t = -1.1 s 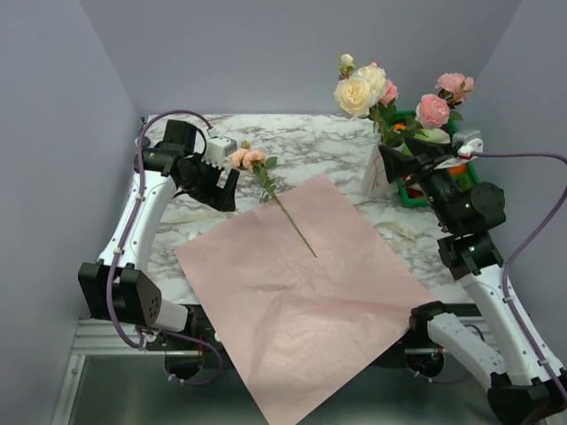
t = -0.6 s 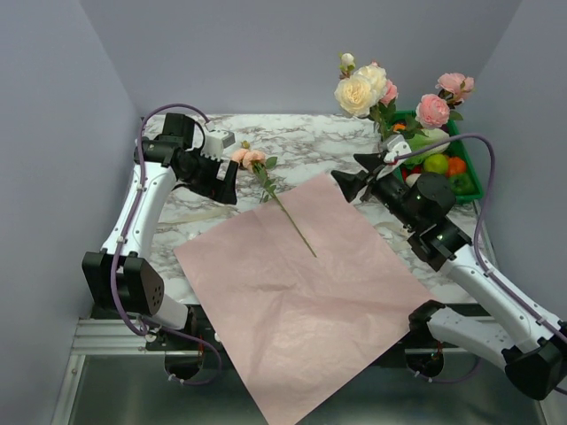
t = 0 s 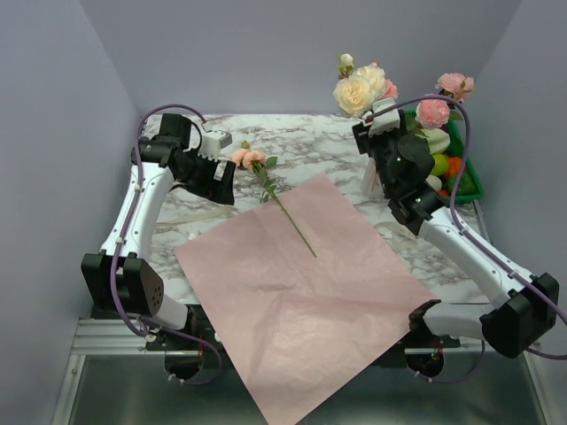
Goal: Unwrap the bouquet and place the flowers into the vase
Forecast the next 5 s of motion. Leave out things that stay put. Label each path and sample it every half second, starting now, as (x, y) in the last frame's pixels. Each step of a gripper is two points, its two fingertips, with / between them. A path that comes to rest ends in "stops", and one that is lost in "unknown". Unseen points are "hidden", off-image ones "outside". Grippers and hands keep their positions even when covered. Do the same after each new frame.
peach rose stem: (267, 184) (267, 184) (267, 184) (267, 184) (267, 184) (267, 184) (267, 184) (267, 184) (264, 185) (260, 170) (254, 139)
cream rose stem: (366, 97) (422, 67) (411, 77) (380, 104) stops
pink rose stem with bud: (383, 103) (378, 106) (377, 106) (371, 106) stops
robot's left gripper: (209, 192)/(233, 202) (205, 191)/(229, 201) (203, 191)/(227, 200) (203, 192)/(227, 201) (205, 192)/(228, 200) (205, 191)/(228, 199) (203, 190)/(227, 198) (201, 191)/(225, 199) (197, 191)/(221, 199) (196, 191)/(221, 200) (150, 152)/(180, 157)
robot's right gripper: (363, 121)/(386, 113) (410, 93)/(413, 93) (398, 103)/(411, 102) (385, 139)/(414, 137) (359, 187)/(376, 180) (295, 206)/(312, 198) (271, 191)/(286, 183) (265, 199)/(277, 192) (264, 203)/(274, 197) (268, 202)/(268, 202) (272, 175)/(272, 175)

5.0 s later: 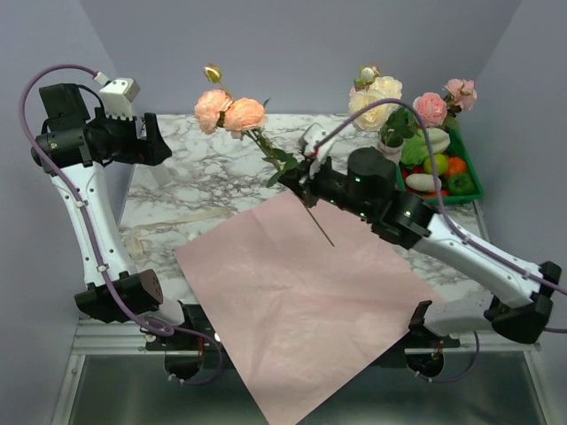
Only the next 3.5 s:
peach rose stem: (254, 139) (466, 102) (475, 60) (451, 53) (435, 55) (424, 71) (414, 92) (405, 113)
cream rose stem: (378, 107) (378, 107) (378, 107) (378, 107) (378, 107) (375, 105) (370, 101) (365, 98)
robot's left gripper: (142, 147)/(172, 151) (161, 166)/(187, 169) (172, 165)/(196, 169) (172, 166)/(196, 169) (172, 167)/(196, 170) stops
robot's right gripper: (280, 174)/(280, 174) (441, 126)/(441, 126) (441, 78)/(441, 78) (429, 64)/(429, 64) (415, 69)/(415, 69) (405, 101)/(405, 101) (388, 128)/(416, 129) (378, 150)/(409, 151)

